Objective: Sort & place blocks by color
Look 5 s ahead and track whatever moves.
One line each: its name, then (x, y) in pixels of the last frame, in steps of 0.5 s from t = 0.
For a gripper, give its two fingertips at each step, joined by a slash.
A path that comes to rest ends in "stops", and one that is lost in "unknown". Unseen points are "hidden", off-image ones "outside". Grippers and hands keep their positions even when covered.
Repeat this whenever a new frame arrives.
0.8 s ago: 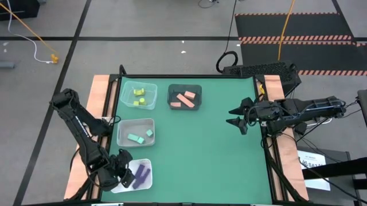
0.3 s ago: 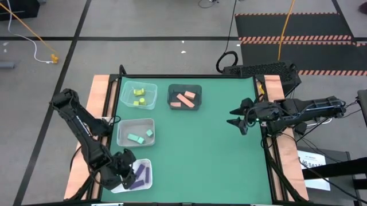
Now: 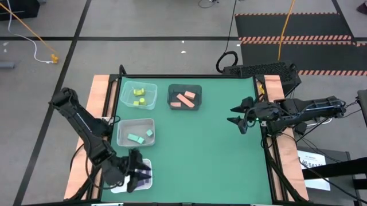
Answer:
robot's left gripper: (150, 170)/(150, 177) (166, 145)/(166, 152) (167, 129)/(167, 136) (168, 126)/(168, 133) (168, 129)/(167, 135) (159, 129)/(158, 135) (153, 126)/(151, 132) (153, 121)/(152, 127) (151, 118)/(151, 124) (145, 113)/(144, 119) (144, 111)/(143, 117)
robot's right gripper: (228, 118)/(231, 111) (223, 121)/(226, 113) (221, 126)/(221, 118) stops

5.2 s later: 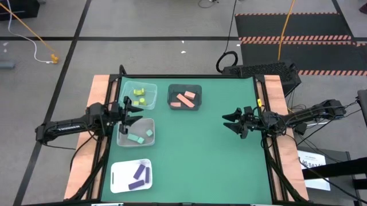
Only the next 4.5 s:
robot's right gripper: (223, 125)/(222, 118) (223, 125)/(222, 118) (225, 120)/(228, 110) (230, 109)/(233, 99) stops

